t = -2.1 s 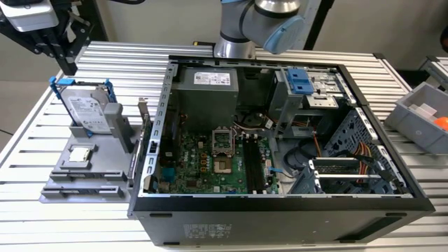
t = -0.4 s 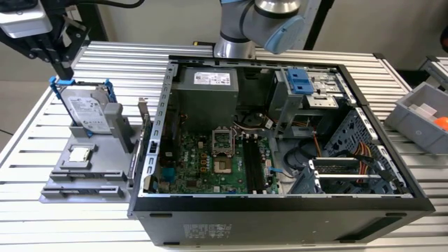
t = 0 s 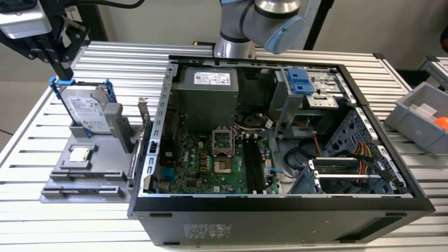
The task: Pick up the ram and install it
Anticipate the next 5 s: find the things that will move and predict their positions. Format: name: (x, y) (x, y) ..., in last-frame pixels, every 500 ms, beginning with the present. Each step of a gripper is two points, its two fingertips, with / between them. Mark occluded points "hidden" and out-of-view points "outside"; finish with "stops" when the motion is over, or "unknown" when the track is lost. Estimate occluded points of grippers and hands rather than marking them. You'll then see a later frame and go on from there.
gripper: (67, 78)/(67, 78) (67, 78)/(67, 78) (67, 79)/(67, 79) (66, 80)/(66, 80) (65, 81)/(65, 81) (65, 82)/(65, 82) (64, 83)/(64, 83) (64, 84)/(64, 84) stops

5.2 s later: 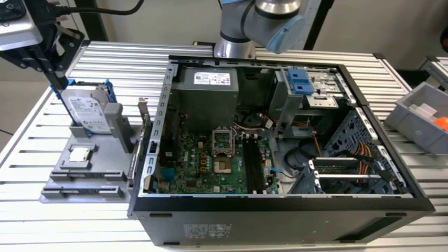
gripper: (62, 87)/(62, 87) (61, 87)/(61, 87) (61, 88)/(61, 88) (60, 89)/(60, 89) (60, 90)/(60, 90) (59, 91)/(59, 91) (59, 92)/(59, 92) stops

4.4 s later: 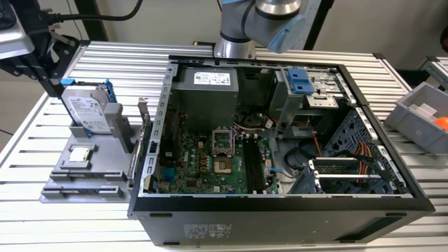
gripper: (57, 94)/(57, 94) (57, 95)/(57, 95) (57, 95)/(57, 95) (56, 96)/(56, 96) (55, 97)/(55, 97) (54, 99)/(54, 99) (53, 100)/(53, 100) (53, 101)/(53, 101) (52, 102)/(52, 102) stops

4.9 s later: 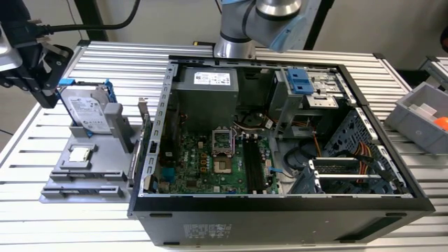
gripper: (51, 105)/(51, 105) (50, 106)/(50, 106) (50, 107)/(50, 107) (49, 108)/(49, 108) (48, 109)/(48, 109) (48, 110)/(48, 110) (47, 111)/(47, 111) (47, 112)/(47, 112) (46, 114)/(46, 114) (44, 117)/(44, 117) (42, 120)/(42, 120)

